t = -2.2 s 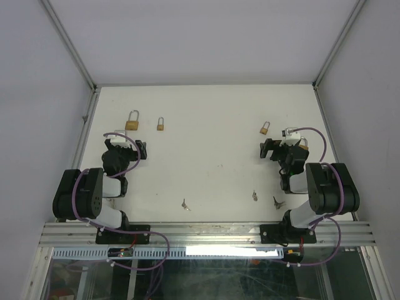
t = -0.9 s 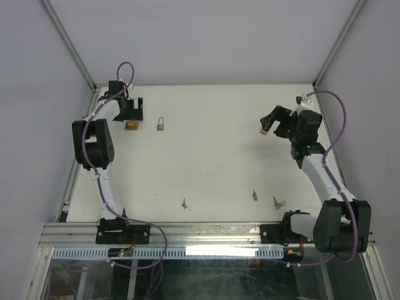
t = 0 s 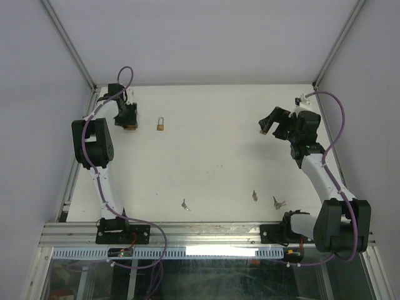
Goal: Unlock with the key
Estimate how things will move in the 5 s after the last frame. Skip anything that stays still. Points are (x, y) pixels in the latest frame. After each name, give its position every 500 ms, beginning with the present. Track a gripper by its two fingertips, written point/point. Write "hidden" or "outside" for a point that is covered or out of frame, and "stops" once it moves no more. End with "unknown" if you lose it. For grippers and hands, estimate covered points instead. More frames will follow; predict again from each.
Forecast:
large long-shackle brass padlock: (131, 122) (133, 115) (129, 102) (135, 103) (138, 107) (145, 117) (168, 144) (174, 153) (175, 154) (171, 143) (163, 133)
robot's left gripper: (128, 127)/(136, 126) (130, 124)/(139, 122) (117, 103)/(129, 105) (129, 106)/(141, 113) (130, 111)/(142, 118) (134, 116)/(153, 131) (161, 145)/(165, 160) (168, 149)/(171, 165) (173, 149)/(174, 163) (177, 153)/(177, 156) (159, 132)/(160, 133)
robot's right gripper: (260, 121)/(277, 127) (247, 117)/(264, 121) (192, 111)/(205, 111) (139, 118)/(146, 112) (137, 101)/(142, 98) (140, 110)/(140, 110) (169, 145)/(169, 145) (167, 151)/(167, 151) (169, 154)/(168, 154) (168, 155)/(164, 145) (181, 128)/(188, 110)

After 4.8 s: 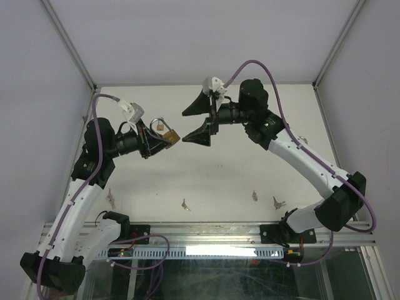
large long-shackle brass padlock: (167, 133) (160, 136) (163, 144) (165, 144) (166, 144) (169, 143) (190, 125) (198, 133) (182, 152) (177, 158) (171, 160)
robot's left gripper: (169, 139)/(171, 141) (166, 143)/(166, 145) (169, 149)/(169, 151) (170, 151)/(170, 153) (170, 147)/(171, 151) (170, 143)/(173, 158) (160, 134)/(171, 146) (113, 158)/(130, 169) (93, 179)/(112, 188) (93, 181)/(114, 187) (98, 161)/(121, 166)
robot's right gripper: (181, 140)/(181, 115) (170, 151)/(169, 139) (169, 151)/(167, 142) (170, 151)/(169, 149) (170, 148)/(170, 147) (173, 148)/(173, 147) (193, 130)/(193, 130) (204, 134)/(205, 134) (183, 161)/(184, 161) (179, 160)/(180, 160) (172, 162)/(173, 162)

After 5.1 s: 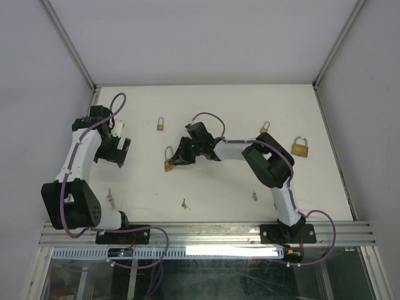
bunch of silver keys: (111, 199) (111, 199) (111, 199) (111, 199) (114, 198) (115, 197) (115, 197) (115, 197) (113, 197) (114, 197) (131, 176)
robot's left gripper: (98, 161)/(121, 166) (96, 180)/(118, 186) (96, 199)/(110, 200) (105, 201)/(114, 202) (110, 204)/(110, 204) (112, 184)/(113, 184) (104, 184)/(124, 186) (102, 189)/(122, 191) (103, 194)/(118, 198) (115, 196)/(115, 196) (131, 175)/(132, 175)
robot's right gripper: (171, 163)/(172, 163) (170, 163)/(176, 166) (168, 160)/(186, 164) (168, 159)/(186, 161) (168, 154)/(187, 156) (168, 154)/(187, 155) (170, 151)/(189, 150) (181, 161)/(198, 157) stops

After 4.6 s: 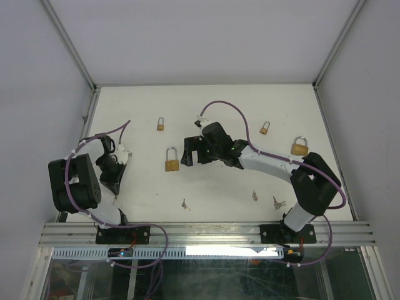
bunch of silver keys: (115, 197) (135, 167) (150, 132) (158, 129) (160, 133) (172, 142) (177, 151) (202, 139) (225, 132) (206, 140) (199, 148)
robot's left gripper: (118, 193)/(118, 193) (136, 165)/(136, 165) (148, 121)/(149, 122) (157, 126)/(158, 127) (159, 129)/(160, 129) (157, 134)/(166, 149) (151, 143)/(159, 166) (154, 150)/(159, 166) (176, 130)/(180, 152) (187, 149)/(187, 167) (190, 146)/(192, 161)
robot's right gripper: (182, 161)/(200, 157) (183, 158)/(200, 153) (181, 151)/(187, 136) (162, 146)/(163, 139) (160, 145)/(160, 145) (170, 146)/(170, 146) (184, 150)/(184, 150) (205, 147)/(205, 147) (229, 136)/(229, 136) (208, 147)/(208, 147) (199, 159)/(199, 159)

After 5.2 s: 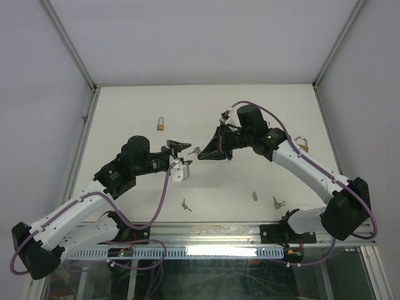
bunch of silver keys: (196, 151) (197, 151) (196, 162) (199, 170) (199, 173) (201, 177) (204, 176) (209, 173) (216, 171) (221, 173) (222, 172)
robot's left gripper: (191, 146)/(192, 160) (193, 148)/(193, 149) (191, 163)/(191, 163) (193, 173)/(194, 174) (194, 175)/(194, 175) (195, 175)/(195, 176) (194, 168)/(196, 184) (177, 160)/(177, 185) (180, 162)/(169, 182) (179, 158)/(162, 171) (179, 157)/(162, 169)
robot's right gripper: (198, 157)/(198, 157) (198, 157)/(198, 157) (208, 156)/(218, 154) (199, 173)/(199, 159) (196, 175)/(194, 166) (196, 174)/(196, 172) (197, 176)/(197, 176) (207, 173)/(207, 173) (213, 171)/(213, 171) (219, 172)/(219, 172) (219, 172)/(219, 172)

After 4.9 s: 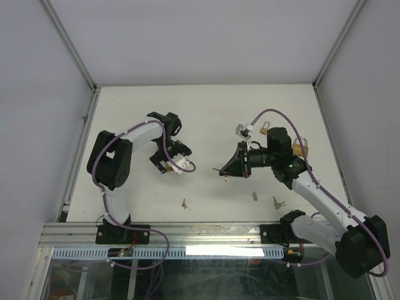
large long-shackle brass padlock: (172, 161) (172, 161) hidden (175, 162) (177, 162) (177, 162) (175, 162) (176, 161) (177, 161) (179, 161) (179, 165)
bunch of silver keys: (222, 172) (222, 172) (222, 172) (222, 173) (223, 174) (223, 174) (224, 175) (225, 175) (225, 171) (218, 163) (205, 159)
robot's left gripper: (179, 157)/(162, 169) (178, 159)/(162, 171) (176, 163)/(165, 172) (175, 166)/(172, 169) (179, 160)/(169, 174) (182, 151)/(170, 168) (184, 159)/(170, 174) (181, 163)/(173, 172) (182, 164)/(175, 173) (184, 156)/(180, 169) (188, 164)/(187, 176)
robot's right gripper: (219, 172)/(219, 172) (219, 172)/(219, 172) (220, 172)/(220, 172) (220, 172)/(220, 172) (220, 173)/(220, 173) (220, 174)/(220, 174) (222, 175)/(222, 175) (222, 175)/(222, 175) (223, 171)/(223, 171) (218, 160)/(218, 160) (203, 159)/(202, 159)

